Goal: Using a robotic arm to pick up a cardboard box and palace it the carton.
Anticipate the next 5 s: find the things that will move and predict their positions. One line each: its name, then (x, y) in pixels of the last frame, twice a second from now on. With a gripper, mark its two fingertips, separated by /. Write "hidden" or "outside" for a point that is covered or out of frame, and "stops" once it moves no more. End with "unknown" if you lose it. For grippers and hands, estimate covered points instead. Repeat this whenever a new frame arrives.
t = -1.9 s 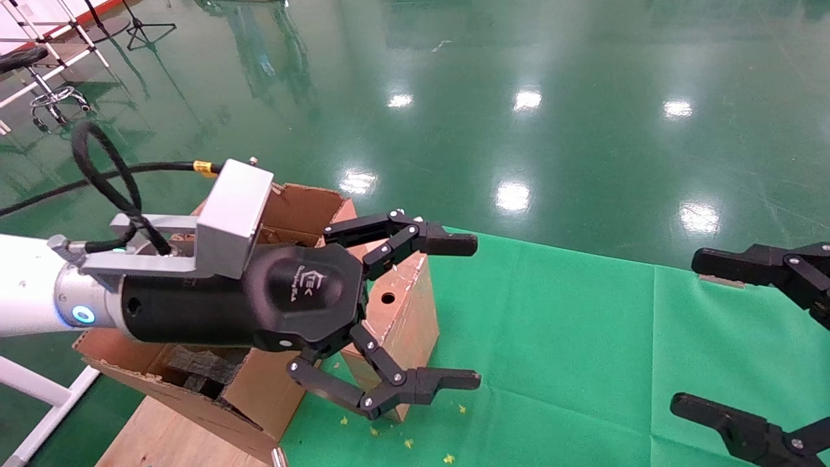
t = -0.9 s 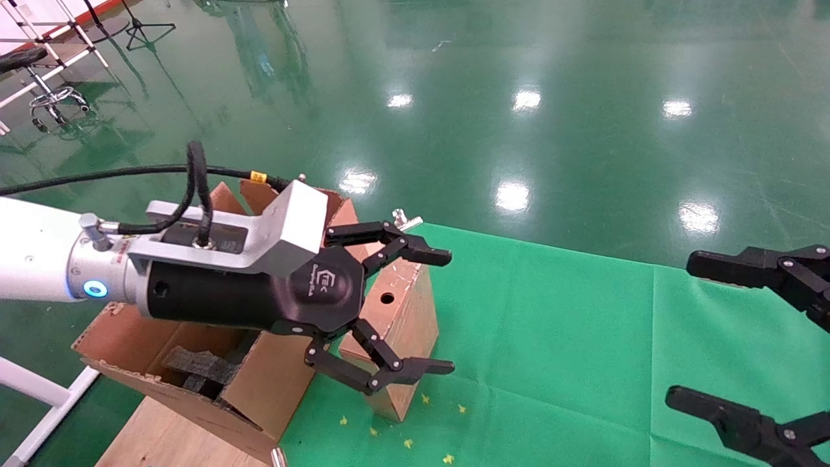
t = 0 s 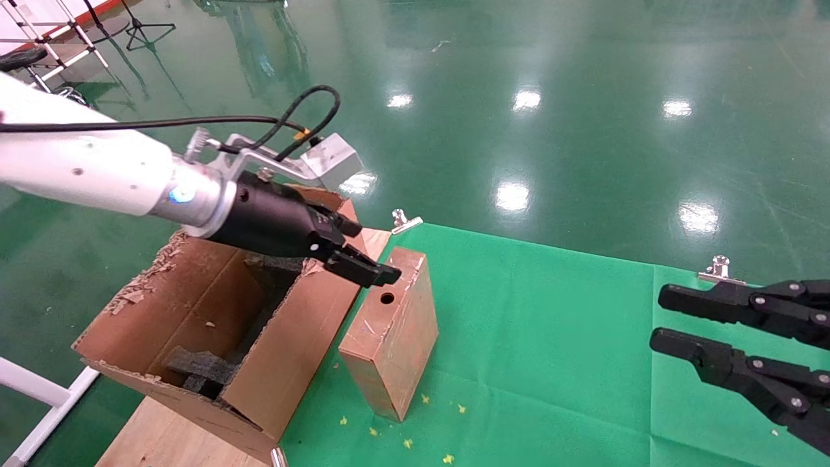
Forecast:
small brown cardboard box: (390, 333) (390, 333) (390, 333) (390, 333) (390, 333) (366, 265) (309, 184) (257, 230) (206, 277) (195, 297) (193, 301)
robot's left gripper: (405, 284)/(379, 244) (427, 304)/(395, 270) (420, 327)/(390, 290) (420, 326)/(391, 291) (419, 320)/(396, 292) (404, 243)/(393, 228) (265, 151)/(254, 139) (208, 221)/(198, 213) (194, 254)/(184, 247) (194, 277)/(184, 270) (196, 281)/(185, 273)
robot's right gripper: (785, 386)/(792, 332) (782, 364)/(784, 350) (782, 360)/(783, 353) (782, 368)/(785, 346) (790, 398)/(798, 325) (811, 434)/(822, 307) (823, 449)/outside stops

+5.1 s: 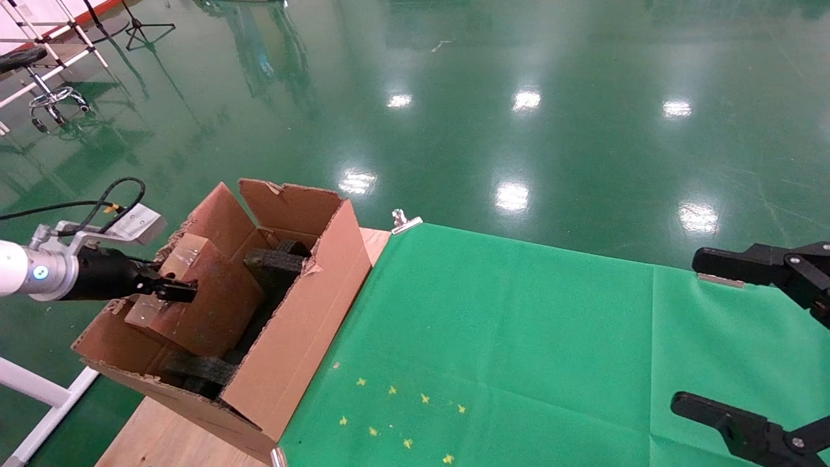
small brown cardboard box: (193, 301) (210, 316) (227, 332) (237, 341) stops
robot's left gripper: (196, 281)/(184, 272) (220, 268)/(199, 250) (249, 249)/(225, 216) (288, 253)/(267, 214) (346, 263)/(329, 217) (402, 286)/(390, 225) (452, 331)/(447, 243) (475, 378)/(476, 259) (473, 373)/(474, 258) stops

